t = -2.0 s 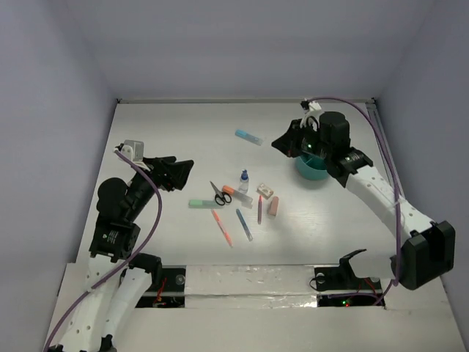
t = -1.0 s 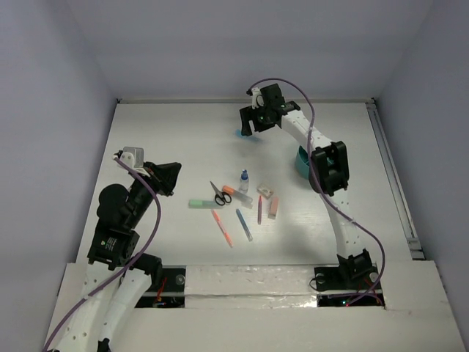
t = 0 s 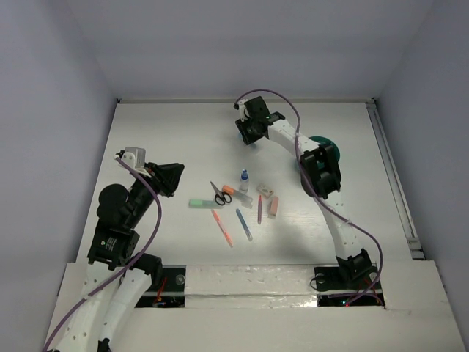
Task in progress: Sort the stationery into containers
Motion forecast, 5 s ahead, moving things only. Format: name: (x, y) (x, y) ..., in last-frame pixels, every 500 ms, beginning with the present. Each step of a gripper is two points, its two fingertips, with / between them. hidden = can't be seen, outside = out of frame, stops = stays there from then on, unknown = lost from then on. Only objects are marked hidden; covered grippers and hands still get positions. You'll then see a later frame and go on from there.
blue highlighter: (248, 139) (250, 140) (273, 129) (293, 125) (301, 146) (304, 150) stops
robot's right gripper: (246, 141)/(252, 138) (247, 138)/(252, 135) (259, 128)/(263, 126) (297, 112)/(302, 112) (304, 128)/(308, 128) (304, 130)/(314, 131) (297, 128)/(297, 128) (235, 179)/(249, 168) (236, 181)/(247, 173) (242, 171)/(247, 168) (295, 120)/(303, 120)

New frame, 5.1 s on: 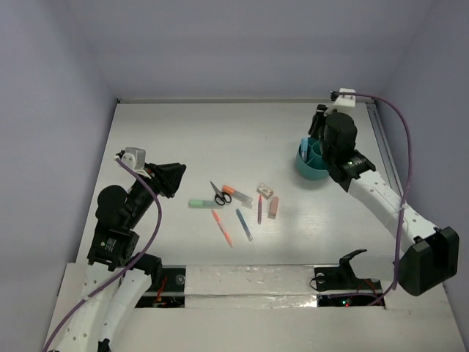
robot's right gripper: (313, 116)/(321, 116) (324, 130)/(332, 132) (321, 139)/(329, 141) (314, 142)/(331, 145) (279, 160)/(279, 160) (263, 196)/(278, 189) (259, 190)/(273, 183) (260, 187)/(272, 182) (264, 184)/(269, 181) (268, 152)/(275, 150) (342, 121)/(349, 124)

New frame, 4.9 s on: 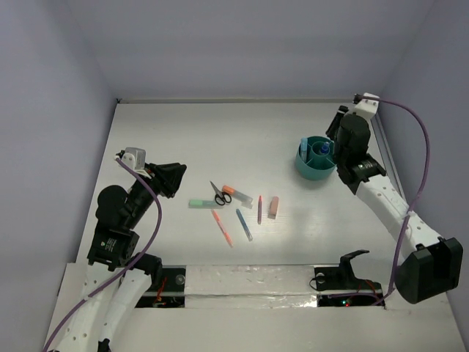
pink mini stapler: (273, 207) (273, 207) (273, 207) (273, 207) (273, 207) (273, 207) (273, 207) (273, 207) (276, 206) hidden (337, 151)
robot's right gripper: (335, 117)/(342, 119) (346, 129)/(353, 132) (341, 133)/(347, 136) (339, 137)/(346, 140) (335, 138)/(344, 142) (337, 135)/(347, 140) (311, 148)/(311, 148) (271, 197)/(288, 196) (274, 203)/(278, 202) (318, 149)/(324, 151) (343, 145)/(348, 147)

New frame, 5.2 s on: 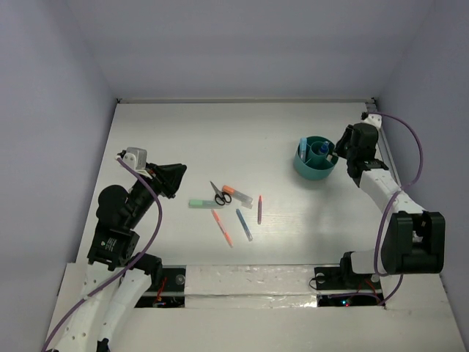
robot's right gripper: (339, 142)/(344, 144) (334, 143)/(339, 145) (332, 144)/(344, 148) (336, 137)/(336, 137) (320, 153)/(320, 153) (338, 151)/(344, 153) (335, 151)/(337, 152) (308, 147)/(308, 147) (233, 187)/(233, 187) (218, 200)/(225, 195) (220, 198)/(226, 194)

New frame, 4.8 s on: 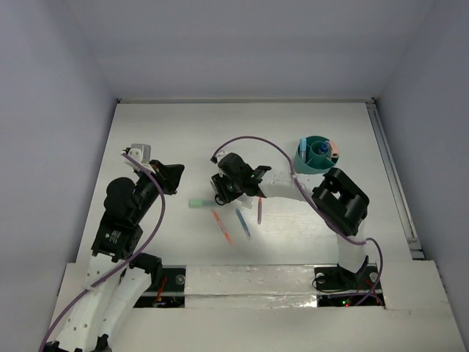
black-handled scissors: (221, 195) (221, 195) (221, 195) (221, 195) (220, 195) (222, 189) (236, 158) (256, 135) (294, 144) (307, 148) (306, 147)
robot's right gripper: (220, 198)/(226, 194) (222, 198)/(228, 194) (216, 204)/(221, 200) (215, 205)/(219, 201) (216, 204)/(218, 203) (218, 203)/(218, 203) (205, 181)/(205, 181) (250, 134)/(250, 134) (302, 129)/(302, 129) (312, 132)/(312, 132) (308, 133)/(308, 133)

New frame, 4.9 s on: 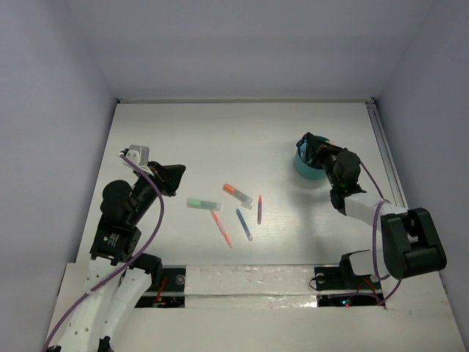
black-handled scissors: (306, 147) (306, 147) (308, 145) (310, 144) (314, 139) (316, 139) (317, 141) hidden (317, 142) stops
robot's right gripper: (308, 133)/(308, 133) (309, 133)/(309, 133) (313, 132)/(313, 132) (320, 125)/(313, 131) (327, 115)/(318, 126) (324, 106)/(322, 120) (319, 117)/(320, 132) (313, 102)/(313, 102) (224, 174)/(228, 172) (225, 190)/(236, 179) (226, 192)/(233, 183)

